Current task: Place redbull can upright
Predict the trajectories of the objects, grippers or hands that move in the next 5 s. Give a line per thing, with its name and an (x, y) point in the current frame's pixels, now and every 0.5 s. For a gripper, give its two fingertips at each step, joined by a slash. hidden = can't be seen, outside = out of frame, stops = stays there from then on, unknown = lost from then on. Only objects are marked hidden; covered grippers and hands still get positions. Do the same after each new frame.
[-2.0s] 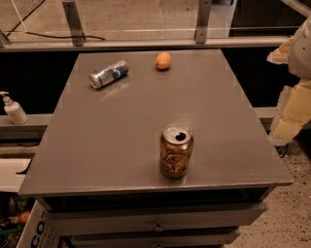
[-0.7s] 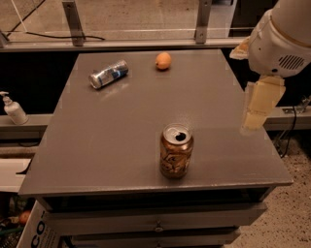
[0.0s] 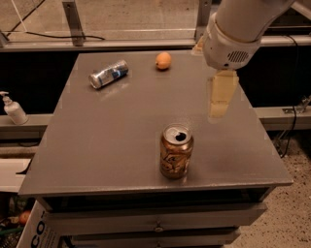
robot gripper with cream fingers: (214, 121)/(193, 53) (200, 116)/(178, 52) (185, 111)/(163, 50) (173, 107)/(151, 50) (166, 105)/(144, 53) (160, 99)/(139, 50) (152, 93)/(130, 46) (144, 91)/(120, 47) (139, 88)/(114, 49) (137, 85)/(110, 51) (137, 83)/(109, 54)

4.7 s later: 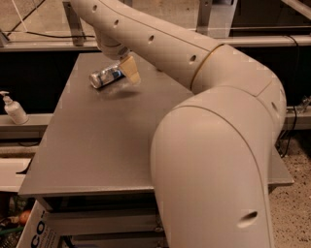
silver and blue Red Bull can: (109, 75) (109, 75) (109, 75) (108, 75) (109, 73) (111, 71) (113, 68) (114, 63) (114, 65) (115, 68) (119, 74)
robot gripper with cream fingers: (137, 83)/(109, 52) (137, 83)/(108, 54) (137, 83)/(108, 56) (129, 80)/(114, 61) (128, 77)/(117, 61) (130, 73)/(119, 58) (132, 69)/(121, 56) (134, 67)/(122, 52) (134, 68)/(121, 53) (134, 69)/(121, 55) (138, 72)/(122, 59)

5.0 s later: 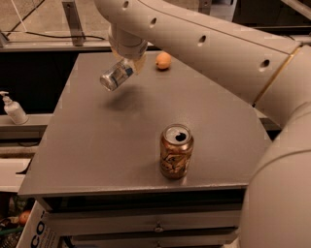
silver and blue Red Bull can: (119, 74) (121, 71) (124, 69) (125, 67) (126, 68) (133, 67) (137, 69) (141, 71) (145, 73) (148, 72) (149, 71)
robot gripper with cream fingers: (138, 72)/(122, 59) (140, 70)/(122, 57) (142, 67)/(123, 55) (143, 66)/(123, 53) (143, 67)/(123, 54) (149, 66)/(128, 55) (152, 67)/(131, 56) (153, 67)/(134, 57) (153, 67)/(138, 59) (154, 66)/(141, 56) (155, 65)/(142, 55)

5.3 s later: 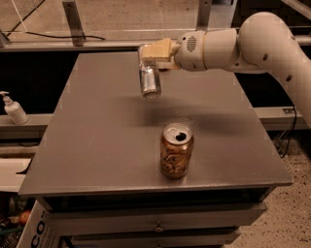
silver and blue Red Bull can: (149, 72) (149, 73) (151, 75) (155, 77) (156, 77) (157, 77) (161, 77) (164, 78) (167, 81) (171, 91) (174, 96)
robot gripper with cream fingers: (155, 65)/(141, 55) (153, 65)/(141, 59) (154, 63)/(143, 62) (156, 62)/(147, 65) (157, 61)/(148, 67) (158, 60)/(149, 68) (163, 61)/(153, 70) (165, 60)/(156, 73) (169, 63)/(160, 79) (173, 72)/(164, 88) (178, 78)/(168, 94)

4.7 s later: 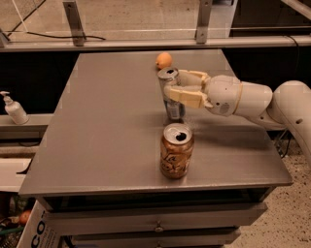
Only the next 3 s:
silver and blue Red Bull can: (172, 94) (175, 98) (178, 100) (179, 102) stops
robot gripper with cream fingers: (175, 76)/(166, 91) (179, 80)/(169, 95) (183, 83)/(173, 98) (186, 85)/(175, 101) (188, 89)/(175, 107) (196, 77)/(180, 121) (209, 71)/(188, 124)

